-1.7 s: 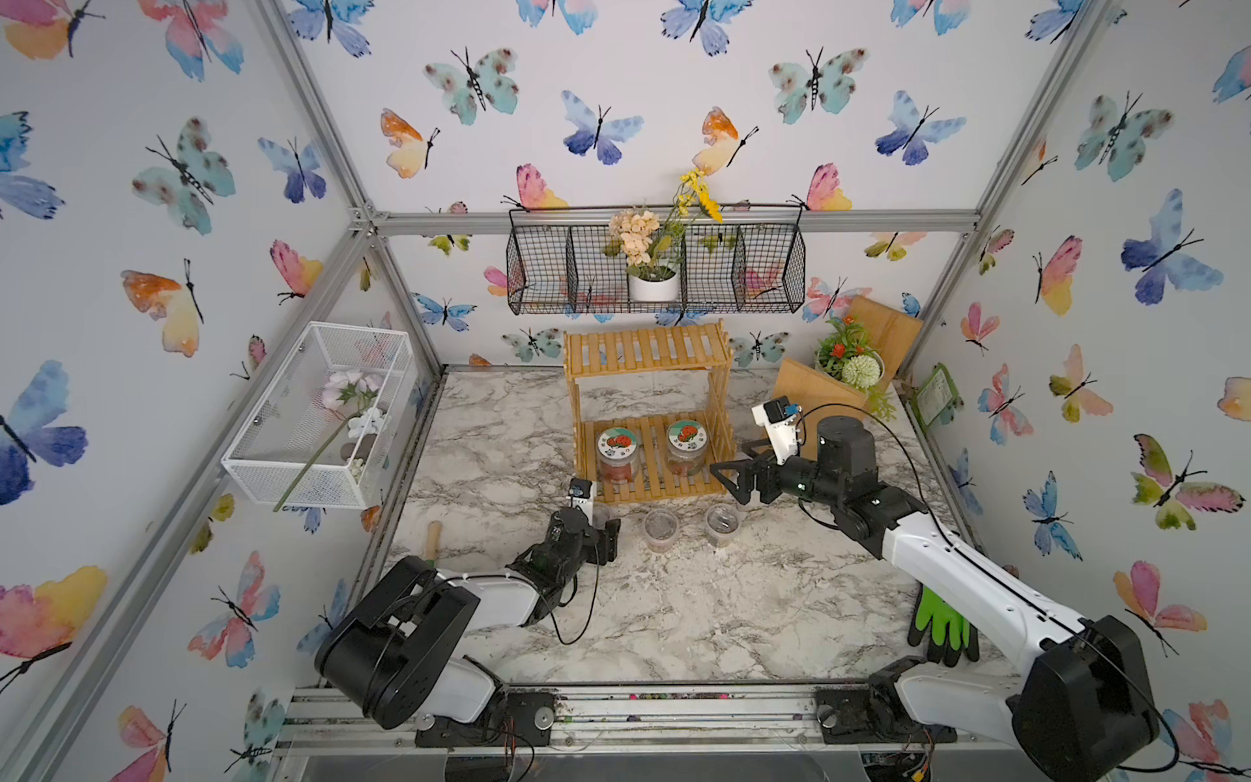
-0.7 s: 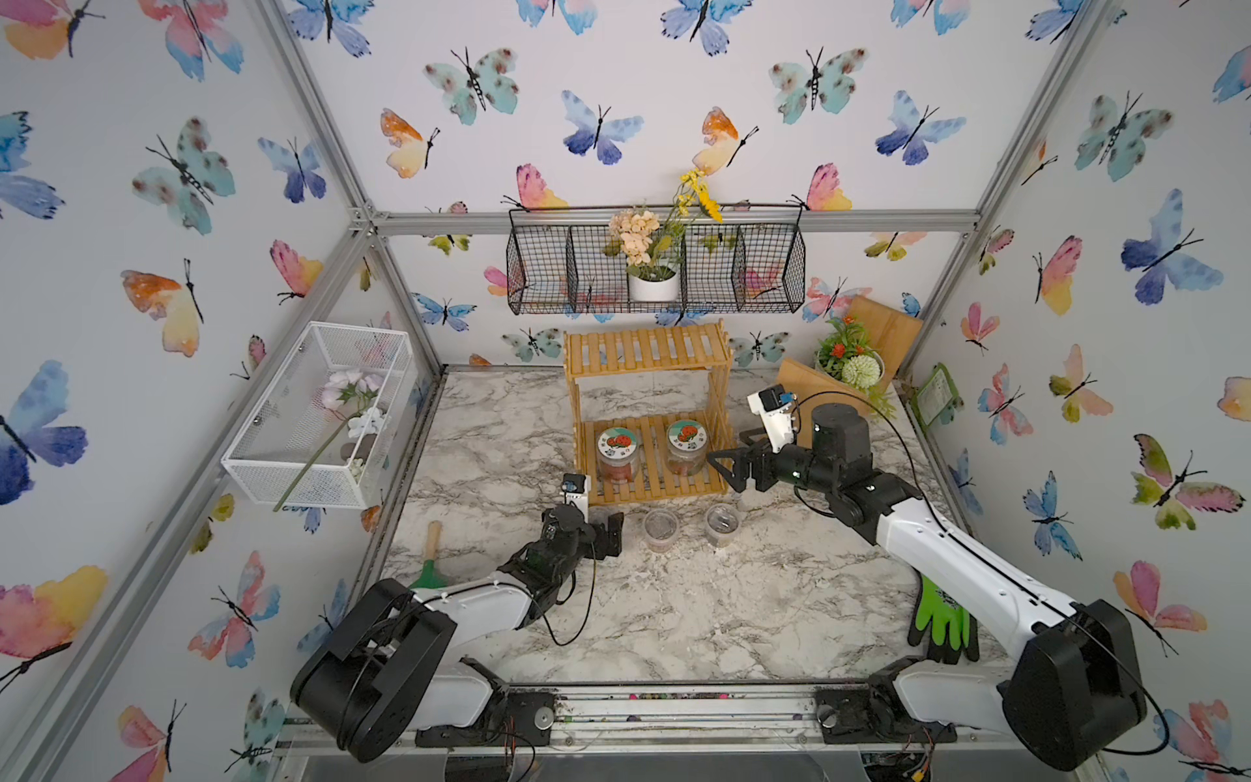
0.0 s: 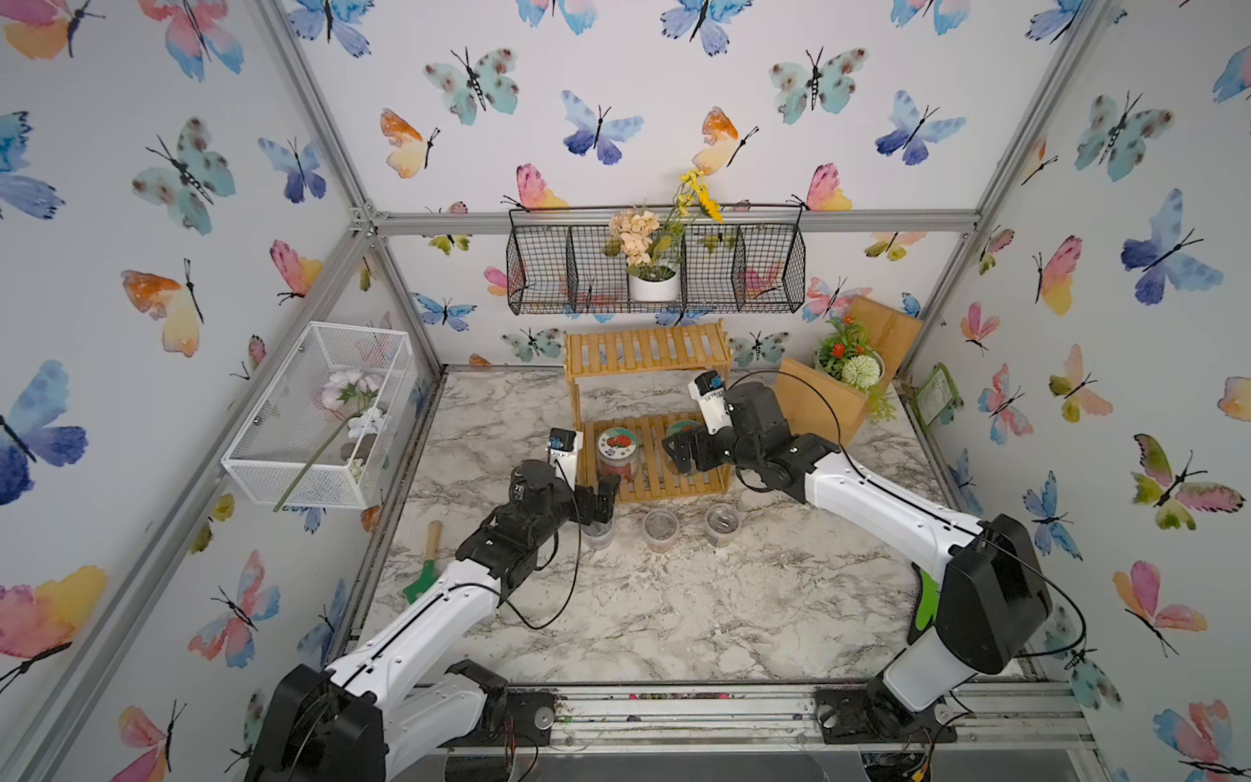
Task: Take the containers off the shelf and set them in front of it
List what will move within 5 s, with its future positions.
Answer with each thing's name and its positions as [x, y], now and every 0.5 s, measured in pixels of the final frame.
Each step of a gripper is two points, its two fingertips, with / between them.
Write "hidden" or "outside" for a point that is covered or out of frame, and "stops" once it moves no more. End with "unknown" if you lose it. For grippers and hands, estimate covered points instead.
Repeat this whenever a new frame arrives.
jar with red and green lid label: [686, 446] [686, 446] [686, 446] [686, 446] [686, 446] hidden hidden hidden hidden [684, 450] [690, 491]
left gripper: [575, 471]/[618, 477] [566, 458]/[610, 468] [561, 452]/[606, 463] stops
right gripper: [663, 442]/[708, 428] [660, 433]/[708, 424] [657, 429]/[708, 423] [655, 432]/[708, 428] [656, 437]/[707, 433] [657, 442]/[706, 438] [661, 440]/[706, 436] [661, 436]/[706, 432] [661, 433]/[706, 429] [662, 449]/[707, 442] [667, 498]/[713, 487]

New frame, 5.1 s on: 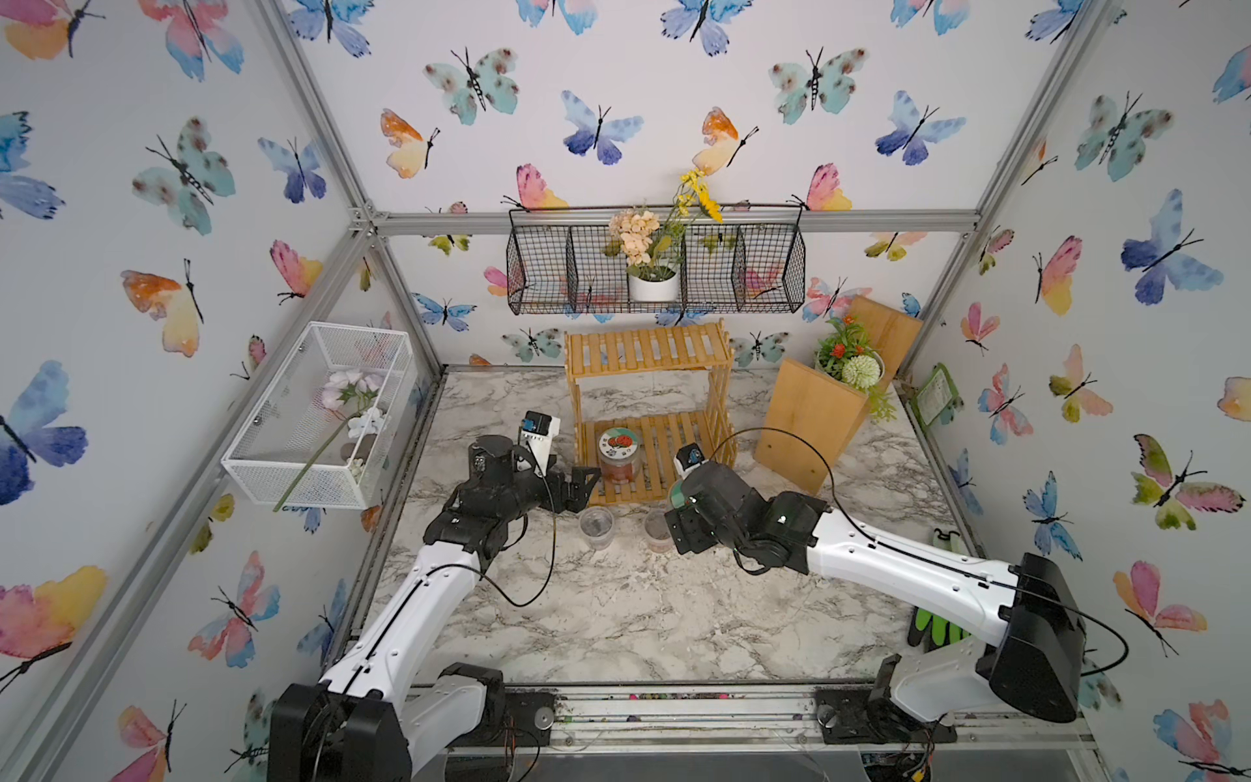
jar with red and green lid label: [692, 506] [725, 552] hidden hidden hidden [733, 573] stops
left gripper: [555, 456]/[600, 469] [557, 457]/[602, 471] [557, 457]/[602, 471] [557, 457]/[602, 471] [557, 457]/[602, 471] [577, 456]/[622, 469] [613, 439]/[657, 450] [615, 430]/[663, 434] [602, 434]/[653, 434] [595, 442]/[648, 442] [593, 447]/[644, 447]
right gripper: [669, 514]/[715, 502] [698, 558]/[748, 546] [705, 572]/[755, 561] [708, 577]/[756, 567] [704, 573]/[762, 563] [700, 540]/[757, 528] [720, 491]/[766, 477] [721, 477]/[764, 459] [721, 475]/[763, 455] [727, 473]/[768, 454] [732, 472]/[773, 453]

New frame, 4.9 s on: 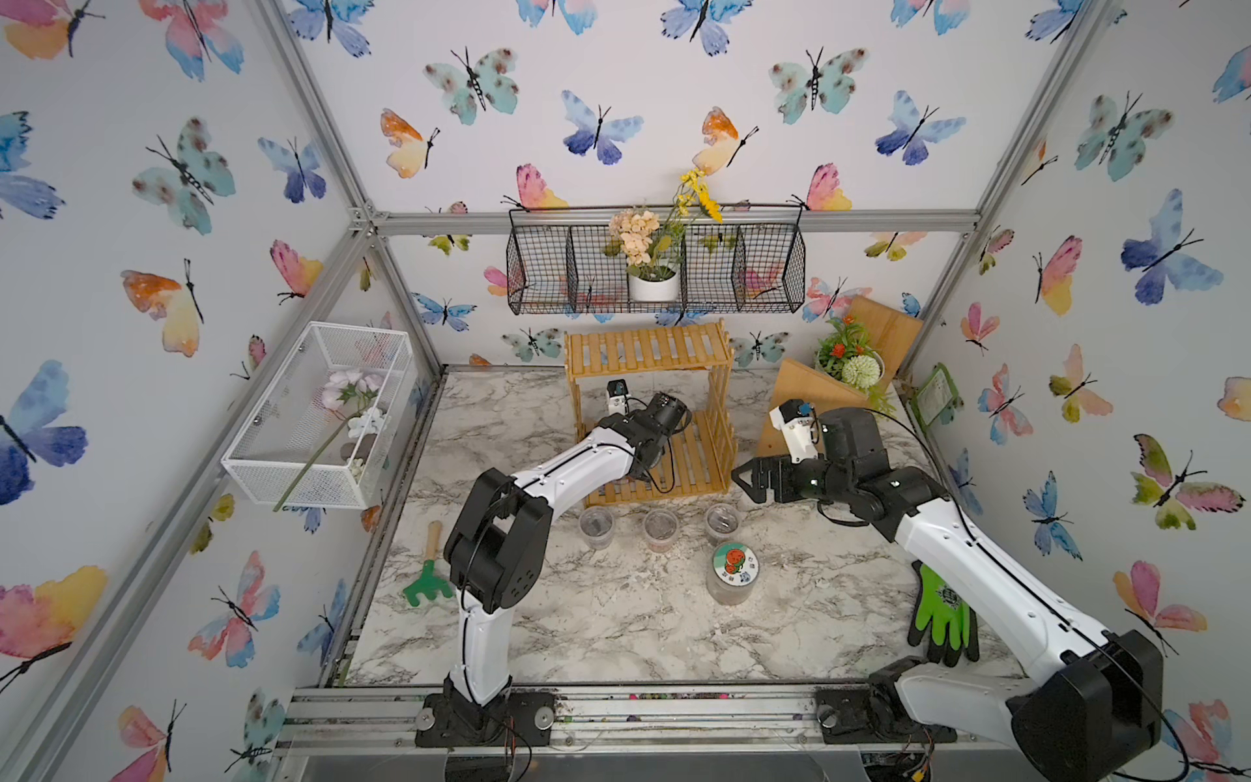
left gripper: [592, 446]/[645, 446] [595, 450]/[640, 450] [596, 450]/[639, 450] [596, 448]/[639, 448] [598, 448]/[641, 448] [605, 466]/[650, 470] [619, 515]/[666, 525] [631, 550]/[680, 564] [636, 560]/[684, 573] stops

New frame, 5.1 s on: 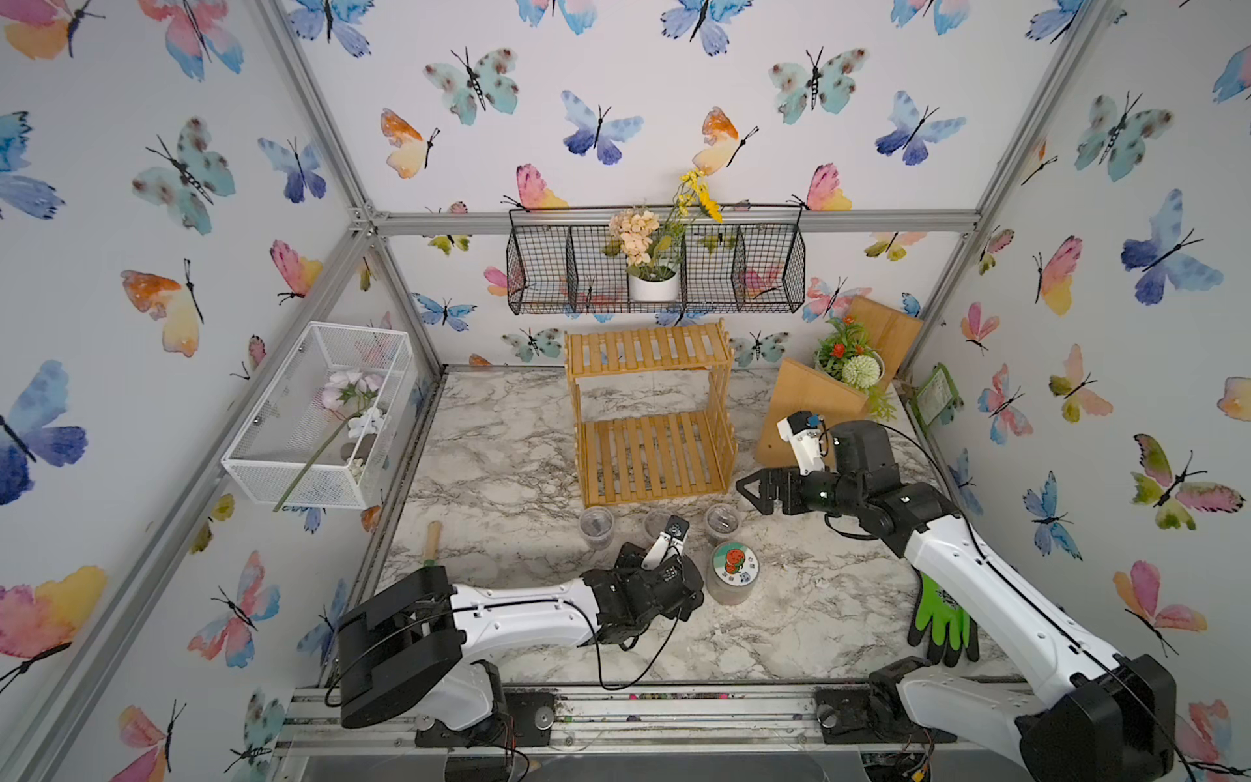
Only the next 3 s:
left gripper: [633, 559]/[694, 579] [618, 512]/[680, 520] [518, 481]/[579, 485] [479, 489]/[539, 485] [479, 493]/[537, 485] [458, 489]/[516, 477] [459, 489]/[516, 477]
right gripper: [735, 483]/[778, 465] [747, 465]/[790, 450] [786, 447]/[836, 439] [807, 468]/[859, 464] [823, 483]/[876, 487] stops

